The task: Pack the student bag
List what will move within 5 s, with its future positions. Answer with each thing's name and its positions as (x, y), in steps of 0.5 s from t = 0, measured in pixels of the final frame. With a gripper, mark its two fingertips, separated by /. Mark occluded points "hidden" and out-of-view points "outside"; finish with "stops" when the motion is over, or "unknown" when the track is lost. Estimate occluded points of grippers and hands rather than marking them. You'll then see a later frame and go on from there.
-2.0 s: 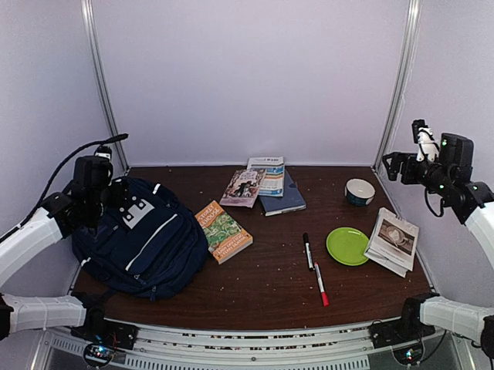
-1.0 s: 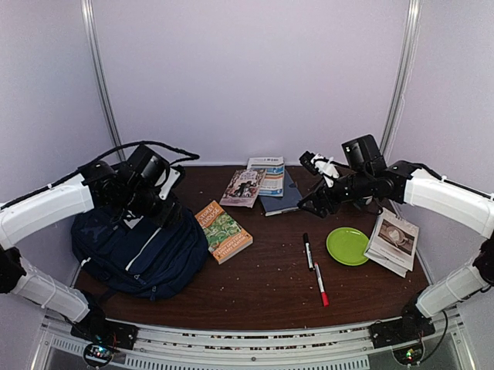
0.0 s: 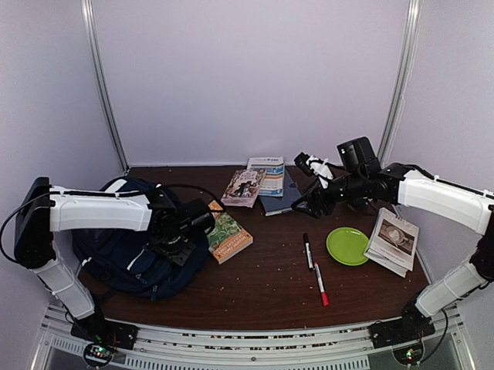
pink illustrated book: (243, 187) (243, 187) (243, 187) (243, 187) (243, 187) (243, 187) (243, 187) (241, 187) (237, 184) (235, 179) (241, 167)
left gripper: (184, 264)/(178, 262) (173, 261)/(168, 260) (163, 259)/(158, 257) (176, 239)/(165, 236) (207, 186)/(202, 192) (221, 166)/(219, 176) (224, 172)/(215, 183) (226, 179)/(211, 189) (228, 186)/(211, 194) (228, 187)/(212, 194) (224, 179)/(209, 186)
right gripper: (292, 206)/(313, 217) (278, 200)/(296, 209) (265, 194)/(278, 201) (259, 187)/(272, 195) (256, 186)/(272, 196) (252, 189)/(270, 200) (246, 192)/(264, 205) (238, 191)/(259, 207) (235, 187)/(251, 202) (237, 180)/(243, 193) (247, 173)/(251, 179)

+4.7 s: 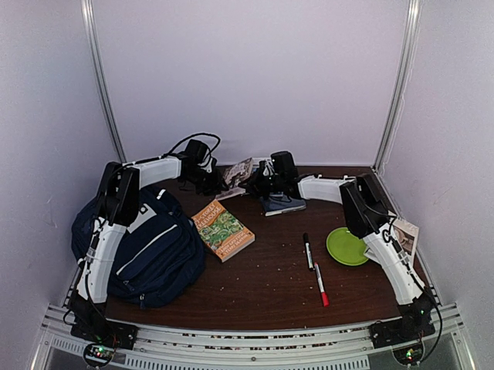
pink illustrated book: (235, 179) (246, 157) (254, 149) (260, 158) (261, 171) (265, 176) (269, 179) (279, 183) (294, 182) stops
left gripper: (228, 187)/(212, 194) (221, 172)/(206, 179) (230, 164)/(219, 172) (254, 167)/(252, 173) (257, 168)/(254, 173) (259, 168)/(257, 172) (261, 171)/(259, 175) (245, 198)/(240, 201) (200, 251)/(188, 251) (185, 273)/(175, 271) (184, 275)/(177, 274)
right gripper: (239, 183)/(244, 190) (254, 165)/(256, 169) (266, 159)/(267, 162) (275, 169)/(276, 172) (279, 185)/(281, 188) (278, 180)/(279, 183) (277, 173)/(278, 176) (286, 179)/(287, 182) (299, 179)/(300, 182) stops

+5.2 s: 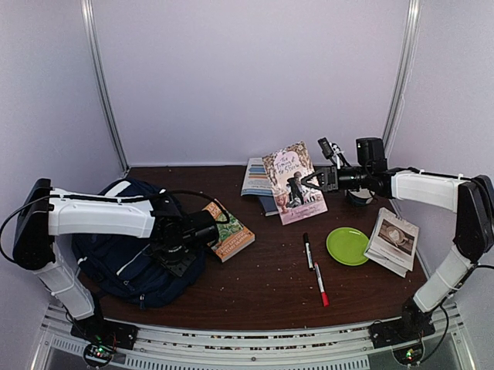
navy backpack: (138, 244) (140, 242) (155, 238) (159, 245) (162, 251) (162, 251) (163, 245) (163, 243) (168, 242) stops
pink illustrated book: (295, 183) (295, 183) (295, 183) (295, 183) (295, 183) (295, 184) (266, 203) (235, 243) (198, 249) (184, 252) (178, 251)
left gripper: (183, 275)/(178, 274) (174, 262)/(169, 261) (178, 243)/(174, 242) (193, 271)/(187, 269) (207, 295)/(200, 293) (200, 284)/(195, 282) (179, 255)/(174, 254) (177, 251)/(172, 250) stops
right gripper: (300, 180)/(301, 183) (300, 180)/(301, 182) (300, 180)/(301, 182) (300, 180)/(301, 183) (299, 181)/(300, 183) (300, 182)/(301, 184) (271, 194)/(272, 197) (239, 232)/(241, 234) (209, 234)/(211, 237) (198, 234)/(199, 237) (192, 232)/(195, 240)

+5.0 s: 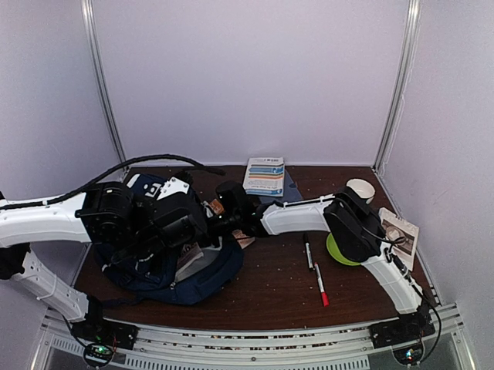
navy backpack: (168, 241) (176, 244) (170, 240) (172, 231) (189, 231) stops
pink illustrated book: (178, 251) (184, 257) (174, 248) (177, 240) (196, 239) stops
white book with colored stripes: (264, 177) (264, 177) (264, 177) (264, 177) (264, 177) (263, 176) (261, 176) (260, 176) (260, 176) (260, 176) (278, 178)
orange and green paperback: (223, 230) (223, 230) (223, 230) (229, 227) (245, 222) (249, 221) stops
left gripper: (176, 252)/(171, 251) (171, 262)/(166, 261) (162, 263)/(158, 263) (178, 257)/(173, 257) (194, 252)/(190, 252) (192, 253)/(188, 253) (190, 255)/(185, 255) (191, 255)/(186, 255) stops
right gripper: (191, 232)/(194, 240) (204, 234)/(211, 244) (232, 215)/(242, 224) (276, 182)/(287, 190) (284, 184)/(295, 191) (279, 186)/(289, 192) (274, 186)/(284, 194) (273, 189)/(283, 198) (270, 187)/(277, 195) (269, 189)/(273, 193) (285, 182)/(288, 185)

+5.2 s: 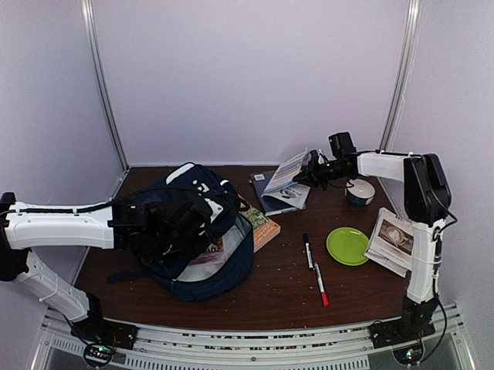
white book with colored stripes: (287, 180) (294, 195) (294, 200) (294, 200) (294, 200) (292, 200) (286, 199) (294, 184) (291, 215) (268, 267) (243, 264)
right gripper: (293, 179)/(295, 181) (312, 206)/(316, 210) (313, 210)/(320, 215) (318, 208)/(329, 215) (311, 206)/(322, 215) (305, 204)/(315, 212) (303, 206)/(307, 208) (312, 185)/(314, 187) (319, 211)/(321, 214) (302, 255)/(305, 258) (271, 251)/(274, 254)

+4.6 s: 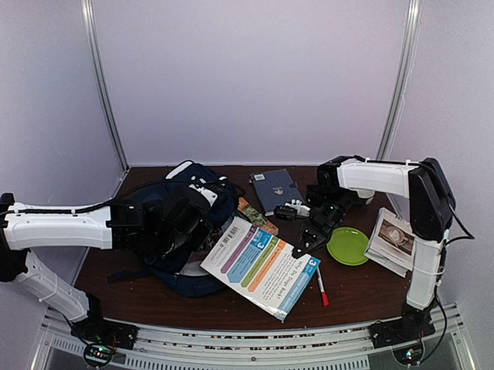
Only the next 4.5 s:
navy backpack: (191, 230) (191, 230) (192, 231) (193, 232) (197, 235) (198, 234) (197, 235) (197, 237) stops
pink illustrated book: (198, 240) hidden hidden hidden (203, 247) (205, 247) stops
white book with colored stripes: (261, 267) (237, 264) (227, 263) (218, 262) (203, 231) (192, 227) (194, 229) (197, 231) hidden hidden
left gripper: (192, 248)/(188, 248) (188, 248)/(183, 248) (188, 248)/(184, 248) (189, 248)/(184, 248) (188, 248)/(183, 248) (188, 248)/(184, 248) (189, 252)/(184, 252) (190, 257)/(185, 257) (204, 259)/(199, 259) (224, 263)/(216, 264)
right gripper: (293, 254)/(296, 257) (263, 250)/(267, 253) (253, 247)/(256, 251) (243, 245)/(246, 248) (227, 223)/(229, 226) (216, 220)/(220, 227) (258, 205)/(266, 212) (302, 189)/(314, 195) (366, 212)/(382, 217) (410, 237)/(429, 241)

